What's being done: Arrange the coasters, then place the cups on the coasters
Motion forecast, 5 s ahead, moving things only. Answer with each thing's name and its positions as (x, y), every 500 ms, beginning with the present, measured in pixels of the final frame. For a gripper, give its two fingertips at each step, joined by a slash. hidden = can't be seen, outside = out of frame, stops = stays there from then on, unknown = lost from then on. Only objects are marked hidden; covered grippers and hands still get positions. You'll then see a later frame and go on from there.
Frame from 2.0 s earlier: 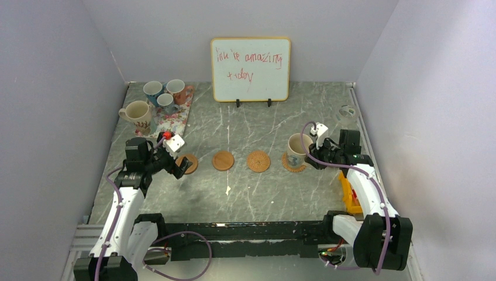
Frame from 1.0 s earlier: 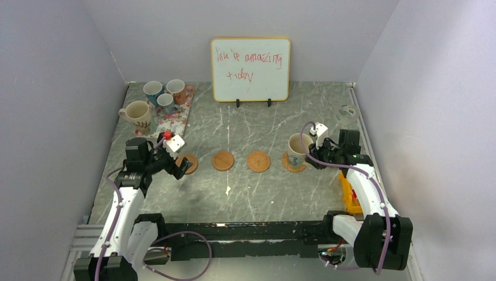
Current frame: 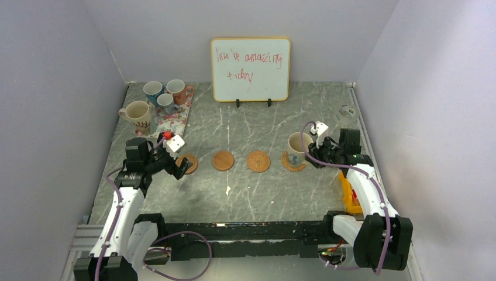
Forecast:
robot's left gripper: (178, 147)/(192, 163) (178, 147)/(192, 163) (178, 147)/(192, 163) (178, 147)/(192, 163) (176, 145)/(191, 161) (149, 140)/(170, 149) (125, 124)/(148, 129) (119, 121)/(141, 126) (112, 99)/(132, 108) (116, 100)/(134, 106) (118, 98)/(134, 104)
robot's right gripper: (305, 158)/(309, 154) (305, 158)/(310, 153) (303, 160)/(312, 150) (301, 161)/(316, 146) (302, 155)/(318, 139) (306, 149)/(324, 134) (308, 148)/(326, 133) (307, 148)/(325, 134) (313, 146)/(333, 133) (315, 146)/(335, 134) (317, 146)/(337, 133)

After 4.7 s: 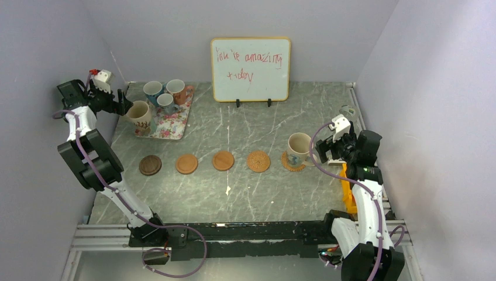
cream mug with red floral pattern: (139, 118) (139, 118) (139, 118) (139, 118) (139, 119) (139, 119) (140, 119) (140, 120) (139, 120) (135, 105) (162, 97)
robot's left gripper: (116, 96)/(133, 103) (120, 100)/(136, 106) (125, 107)/(140, 114) (121, 108)/(137, 113) (115, 102)/(133, 111) (112, 97)/(124, 115) (119, 101)/(127, 119) (127, 116)/(131, 127) (127, 123)/(128, 126) (122, 116)/(125, 118) (153, 104)/(156, 106)

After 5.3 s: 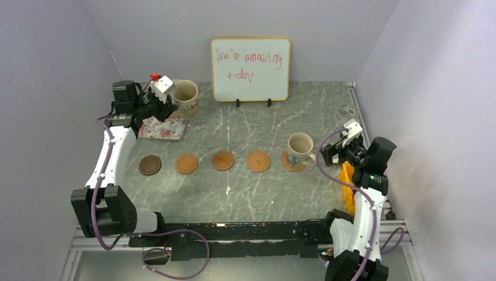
cream mug with red floral pattern: (184, 98) (198, 111) (211, 123) (208, 122) (208, 123) (207, 123) (208, 123) (210, 124) stops
robot's left gripper: (175, 104)/(178, 106) (200, 117)/(203, 119) (202, 125)/(205, 127) (200, 125)/(203, 126) (198, 124)/(206, 127) (197, 128)/(208, 134) (196, 130)/(206, 137) (209, 135)/(219, 143) (220, 136)/(229, 145) (206, 110)/(223, 128) (150, 116)/(172, 126)

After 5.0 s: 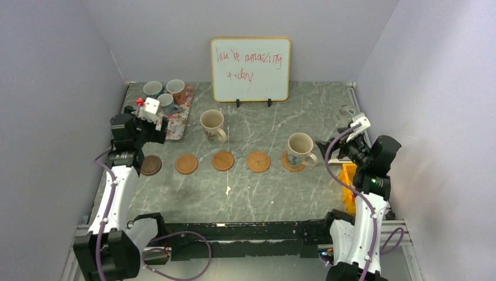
cream mug with red floral pattern: (213, 126) (213, 126) (213, 126) (212, 126) (213, 126) (212, 126) (219, 124) (228, 121) (233, 120) (233, 121) (242, 107)
robot's left gripper: (142, 118)/(165, 126) (138, 133)/(160, 137) (137, 139)/(159, 141) (138, 138)/(160, 141) stops
robot's right gripper: (316, 140)/(337, 129) (267, 112)/(283, 98) (227, 142)/(239, 123) (212, 139)/(225, 122) (214, 139)/(226, 127) (219, 136)/(224, 131) (224, 134)/(227, 132) (237, 128)/(241, 125) (235, 129)/(241, 125) (238, 129)/(240, 126) (245, 118)/(248, 116)

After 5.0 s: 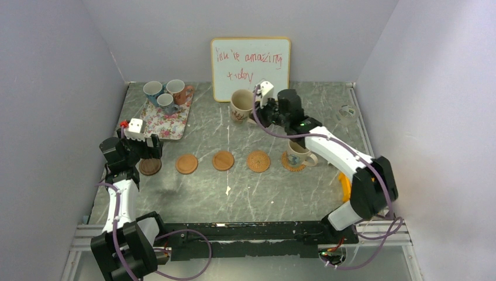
cream mug with red floral pattern: (243, 106) (259, 124) (266, 125) (264, 129) (262, 136) (262, 140) (260, 144) stops
robot's left gripper: (141, 137)/(163, 141) (142, 139)/(163, 145) (148, 145)/(169, 153) (148, 146)/(169, 153) (148, 146)/(169, 153) (146, 146)/(167, 153) stops
robot's right gripper: (249, 116)/(252, 113) (266, 133)/(269, 130) (274, 134)/(276, 131) (271, 137)/(274, 134) (270, 145)/(273, 142) (271, 145)/(273, 142) (269, 148)/(271, 145) (269, 151)/(271, 148) stops

